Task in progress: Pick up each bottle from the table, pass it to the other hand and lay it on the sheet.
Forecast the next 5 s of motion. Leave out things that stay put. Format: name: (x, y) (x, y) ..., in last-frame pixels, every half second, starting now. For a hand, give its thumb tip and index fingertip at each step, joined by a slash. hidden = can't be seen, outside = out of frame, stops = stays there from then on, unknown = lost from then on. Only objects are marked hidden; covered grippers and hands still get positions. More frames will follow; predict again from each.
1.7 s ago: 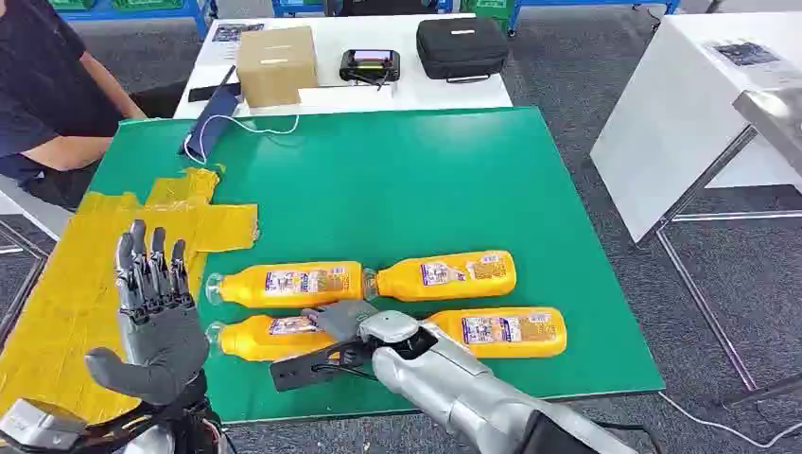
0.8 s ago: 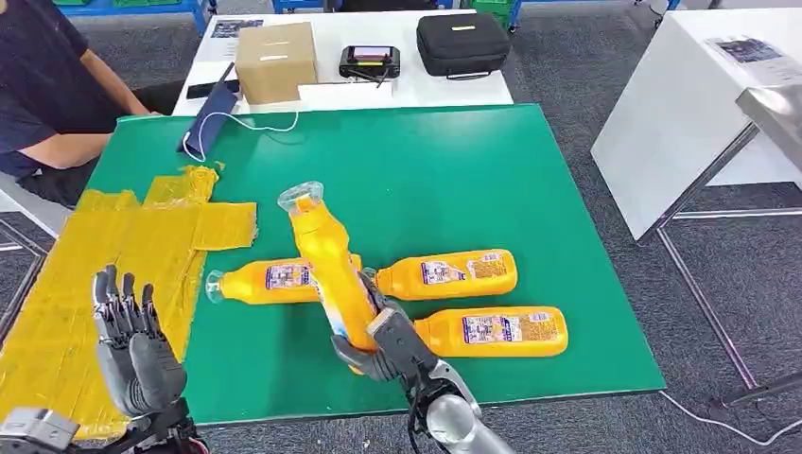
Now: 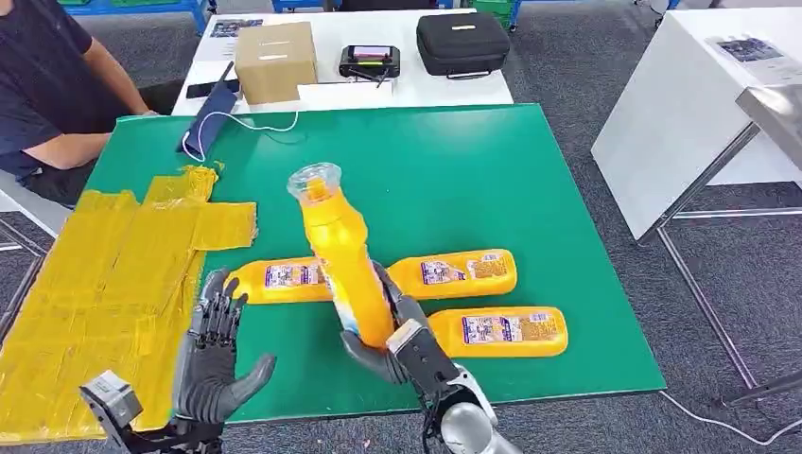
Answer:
orange bottle: (347, 265) (279, 313) (234, 343) (224, 346) (214, 349) (203, 335) (168, 327) (159, 342) (154, 359) (145, 362) (135, 355)
left robot hand: (272, 359)/(218, 273) (269, 372)/(218, 278) (265, 379)/(217, 286) (262, 378)/(214, 299) (258, 376)/(212, 312) (247, 353)/(180, 304) (206, 348)/(183, 293) (190, 365)/(190, 312) (180, 384)/(191, 332) (169, 392)/(178, 325) (162, 383)/(171, 306)
right robot hand: (343, 334)/(371, 263) (309, 374)/(302, 299) (286, 398)/(255, 321) (281, 396)/(241, 319) (275, 393)/(226, 318) (305, 396)/(290, 308) (337, 387)/(349, 291) (338, 382)/(354, 285) (334, 378)/(349, 282) (331, 369)/(345, 273) (332, 351)/(342, 260)
human hand on the left: outside outside (152, 105)/(168, 109) (157, 102)/(171, 105) (161, 99)/(174, 102) (155, 90)/(171, 98) (37, 35)/(63, 43) (73, 68)/(93, 75) (138, 115)/(149, 122) (134, 114)/(146, 121) (120, 107)/(133, 113)

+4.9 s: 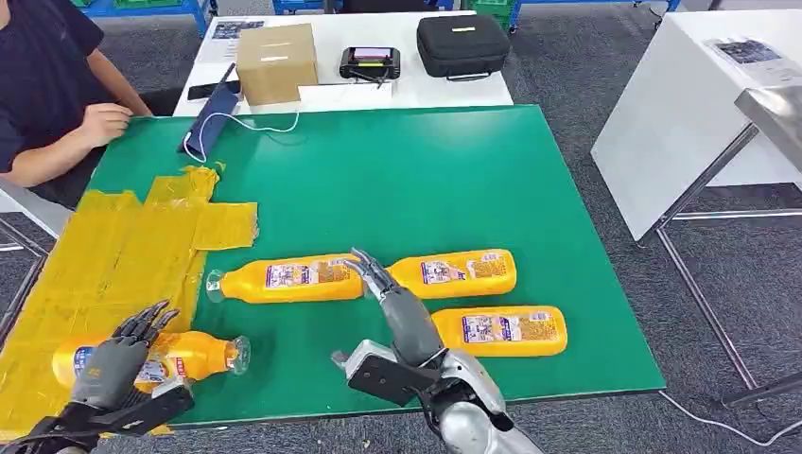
orange bottle: (147, 360) (88, 337) (29, 314) hidden (135, 125) (153, 135) stops
left robot hand: (169, 389)/(177, 311) (135, 361)/(150, 285) (101, 332)/(123, 259) (90, 327)/(119, 247) (98, 321)/(135, 235) (75, 346)/(110, 248) (49, 376)/(74, 270) (25, 406)/(38, 292) (0, 436)/(2, 314) (0, 432)/(5, 313) (0, 428)/(8, 312)
right robot hand: (333, 357)/(343, 262) (328, 328)/(336, 250) (323, 298)/(328, 237) (310, 286)/(315, 233) (332, 316)/(319, 252) (320, 280)/(305, 208) (356, 302)/(347, 228) (407, 343)/(405, 267) (457, 384)/(462, 307) (471, 383)/(480, 306) (485, 381)/(498, 305)
human hand on the left: (120, 107)/(133, 113) outside outside outside (149, 164)/(168, 181) (149, 171)/(162, 186) outside outside outside outside outside

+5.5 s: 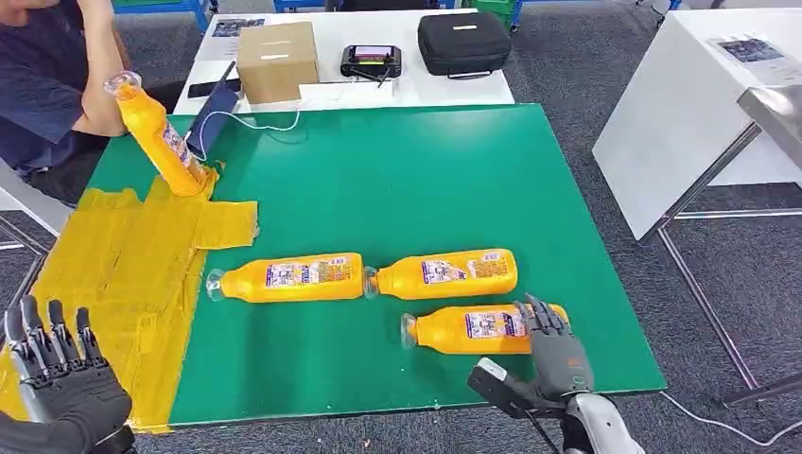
orange bottle: (489, 329) (488, 327) (488, 326) (484, 314) (475, 308) (440, 294) (382, 273) (371, 254) (326, 268) (284, 313) (260, 338)
left robot hand: (0, 424)/(11, 311) (0, 413)/(16, 304) (0, 401)/(22, 296) (1, 385)/(40, 282) (1, 388)/(39, 284) (33, 385)/(50, 288) (115, 351)/(113, 275) (195, 346)/(138, 266) (228, 340)/(152, 261) (224, 341)/(155, 261) (215, 348)/(164, 263)
right robot hand: (499, 380)/(516, 303) (487, 367)/(505, 297) (476, 354)/(494, 291) (486, 341)/(484, 291) (480, 335)/(476, 287) (453, 323)/(449, 272) (409, 314)/(409, 248) (394, 296)/(394, 233) (362, 302)/(353, 243) (334, 344)/(312, 281) (313, 369)/(287, 300)
human hand on the left: outside outside outside outside outside (85, 80)/(98, 94) (124, 196)/(135, 208) (143, 200)/(153, 214) (149, 203)/(154, 219) stops

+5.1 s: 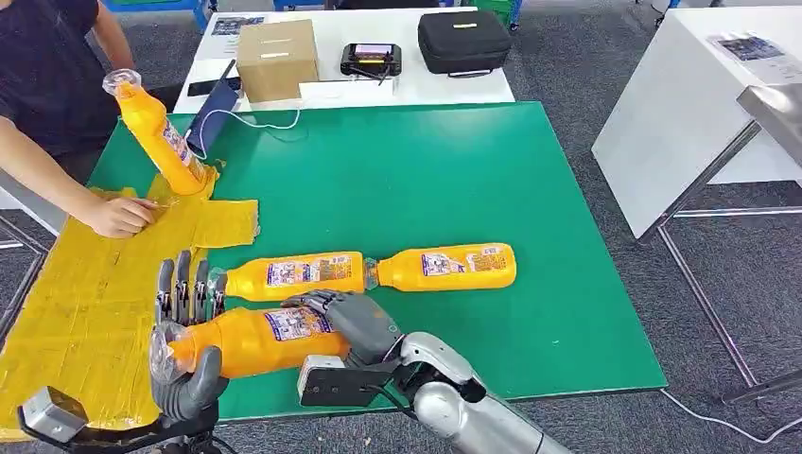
orange bottle: (256, 341) (244, 341) (243, 346) (246, 348) (247, 342) (228, 333) (205, 333) (187, 342) stops
left robot hand: (213, 350)/(167, 263) (205, 341)/(165, 285) (202, 339)/(164, 311) (203, 339)/(162, 320) (214, 334)/(162, 318) (237, 333)/(185, 314) (250, 349)/(219, 321) (253, 374)/(249, 337) (269, 391)/(273, 333) (224, 372)/(231, 300) (133, 331)/(145, 256)
right robot hand: (309, 372)/(283, 302) (298, 374)/(273, 303) (295, 379)/(272, 310) (297, 386)/(285, 303) (301, 387)/(301, 296) (332, 384)/(323, 304) (361, 373)/(346, 303) (377, 357)/(366, 293) (387, 350)/(380, 290) (398, 317)/(403, 252) (412, 263)/(434, 189)
human hand on the left: (149, 203)/(155, 218) (149, 203)/(155, 218) (149, 203)/(155, 218) (149, 203)/(155, 218) (151, 202)/(155, 218) (152, 202)/(155, 218) (153, 202)/(156, 218) (155, 201)/(157, 217) (155, 201)/(158, 217) (146, 215)/(141, 231) (129, 238)/(114, 253)

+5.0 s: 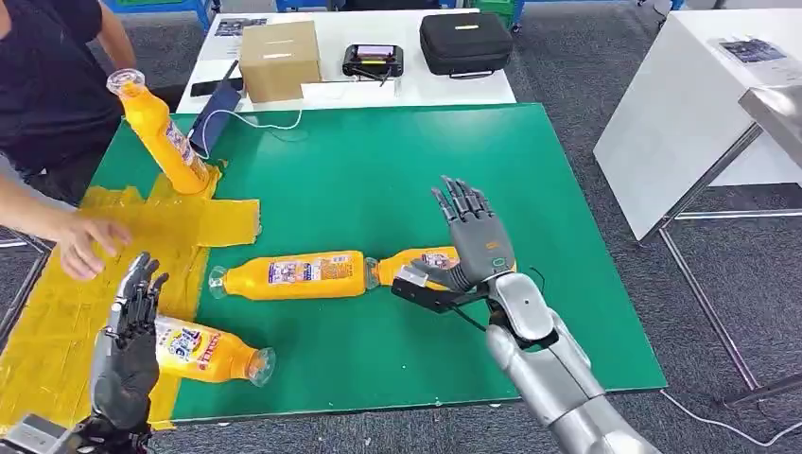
orange bottle: (187, 347) (150, 342) (2, 216) (69, 170) (122, 134) stops
left robot hand: (133, 331)/(145, 256) (70, 372)/(105, 257) (70, 371)/(105, 257) (70, 371)/(105, 257) (67, 374)/(105, 259) (51, 386)/(101, 266) (39, 397)/(98, 273) (38, 396)/(100, 270) (41, 385)/(105, 259) (48, 373)/(111, 252) (45, 370)/(107, 251)
right robot hand: (412, 263)/(434, 189) (406, 255)/(406, 184) (406, 258)/(405, 189) (406, 259)/(404, 190) (417, 267)/(415, 197) (474, 303)/(473, 228) (518, 330)/(520, 253) (509, 315)/(512, 242) (492, 287)/(494, 220) (480, 285)/(476, 223) (466, 292)/(458, 236)
human hand on the left: (129, 238)/(114, 253) (98, 310)/(78, 339) outside outside (124, 174)/(130, 192) outside outside outside outside outside outside

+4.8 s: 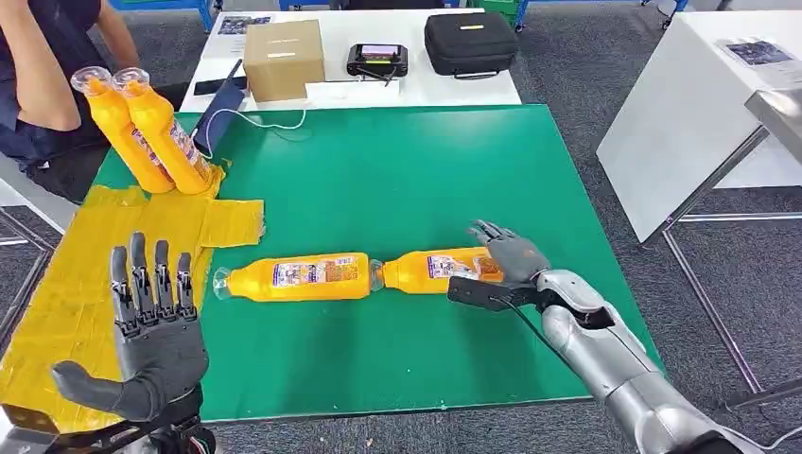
orange bottle: (449, 271) (441, 271) (421, 250) (402, 230) (382, 209) (355, 227) (328, 245) (311, 271) (272, 323) (251, 334) (237, 332)
left robot hand: (55, 369)/(118, 250) (29, 371)/(90, 253) (21, 387)/(78, 269) (14, 403)/(66, 285) (6, 419)/(54, 301) (103, 377)/(102, 278) (199, 336)/(151, 254) (230, 337)/(181, 251) (233, 337)/(181, 257) (222, 332)/(167, 271) (209, 326)/(151, 286)
right robot hand: (476, 287)/(470, 229) (451, 299)/(440, 246) (432, 284)/(429, 228) (412, 269)/(419, 210) (392, 255)/(409, 192) (373, 271)/(382, 208) (355, 288)/(356, 225) (343, 309)/(336, 248) (319, 355)/(299, 291) (320, 363)/(297, 295) (328, 360)/(304, 287)

